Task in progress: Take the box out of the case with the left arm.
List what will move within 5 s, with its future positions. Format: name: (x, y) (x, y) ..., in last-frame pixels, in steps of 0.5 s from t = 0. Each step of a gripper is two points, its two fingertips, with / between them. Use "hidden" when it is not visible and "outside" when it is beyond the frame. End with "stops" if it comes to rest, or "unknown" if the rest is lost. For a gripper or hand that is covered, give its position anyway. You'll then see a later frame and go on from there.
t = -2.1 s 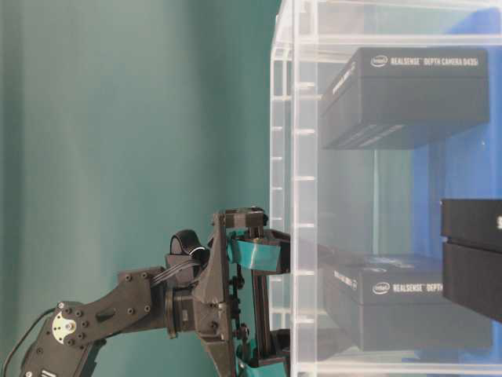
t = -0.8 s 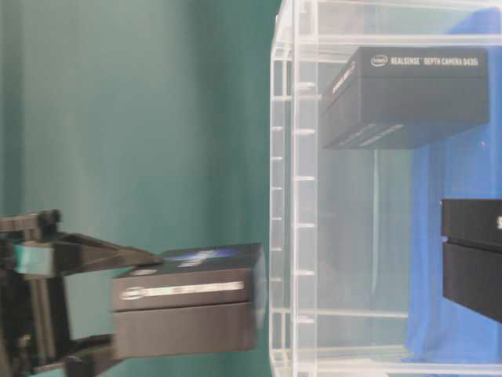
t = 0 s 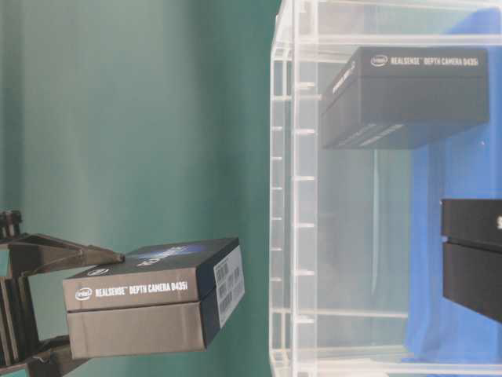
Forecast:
black RealSense camera box: (154, 298) (154, 298) (154, 298) (147, 318) (141, 337) (135, 357) hidden hidden hidden hidden (472, 373)
robot's left gripper: (123, 322)/(112, 262) (123, 322)/(112, 262) (123, 322)/(112, 262) (122, 322)/(111, 262) (115, 334)/(104, 267) outside/(80, 315) outside/(60, 375) outside outside outside outside

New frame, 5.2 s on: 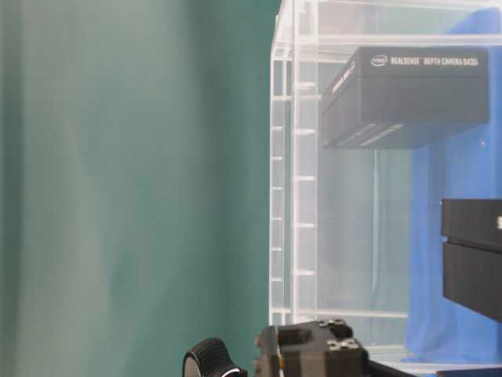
robot's left gripper: outside outside outside outside outside outside outside outside outside/(197, 362) (208, 269)/(185, 178) (230, 149)/(205, 54)

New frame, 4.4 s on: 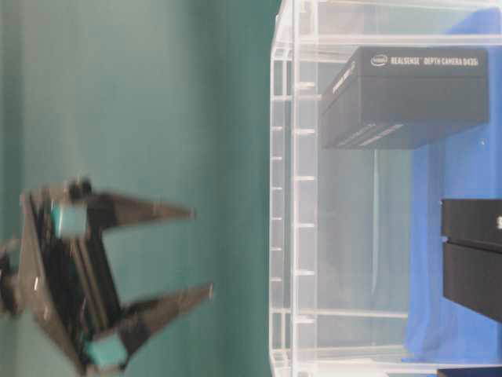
robot's left gripper: (206, 302)/(184, 211) (223, 171)/(199, 77) (242, 137)/(221, 39) (242, 141)/(222, 43) (245, 142)/(225, 43) (244, 143)/(225, 46) (244, 144)/(225, 48) (257, 152)/(243, 56) (286, 153)/(274, 60) (326, 152)/(314, 62) (359, 156)/(348, 66)

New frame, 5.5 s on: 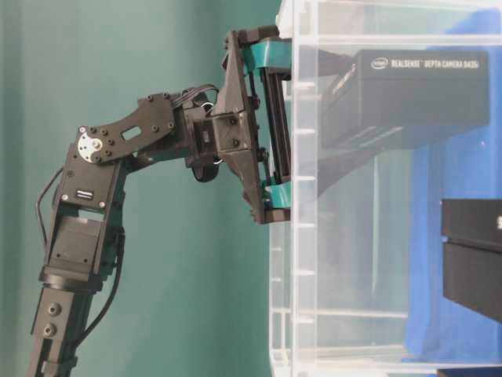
black RealSense camera box: (405, 99) (405, 103) (401, 97) (313, 85) (216, 83) (149, 90) (139, 99) (138, 99) (138, 98) (136, 95) (133, 92)
robot's left gripper: (373, 158)/(362, 69) (371, 138)/(363, 81) (364, 135)/(355, 77) (284, 127)/(272, 69) (196, 121)/(179, 61) (133, 138)/(116, 78) (134, 145)/(118, 85) (134, 143)/(118, 82) stops

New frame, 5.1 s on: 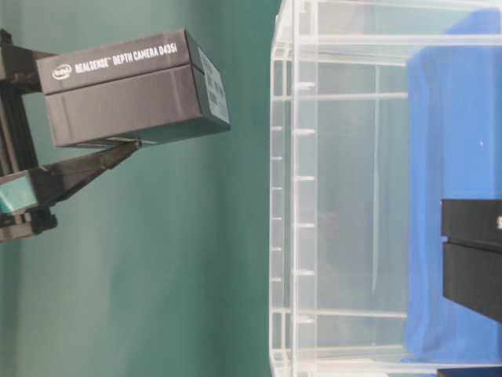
black RealSense camera box: (133, 91) (100, 63) (82, 44) (190, 52) (420, 65) (494, 101) (492, 78) (490, 68) (489, 64) stops
robot's left gripper: (129, 140)/(113, 76) (101, 128)/(81, 43) (54, 123)/(28, 8) (148, 121)/(129, 7) (402, 118)/(382, 9) outside outside outside outside (382, 163)/outside (299, 151)/outside

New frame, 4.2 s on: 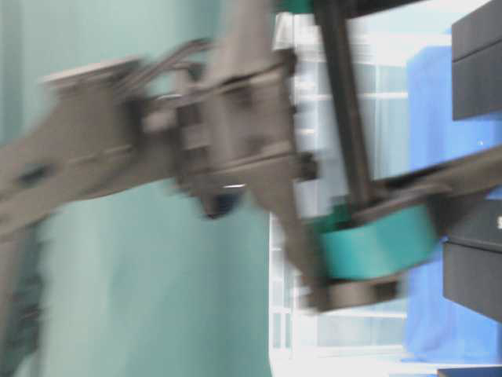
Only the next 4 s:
robot's left gripper: outside (322, 130)/outside (288, 185)/(244, 21) outside/(210, 294) outside outside outside outside outside

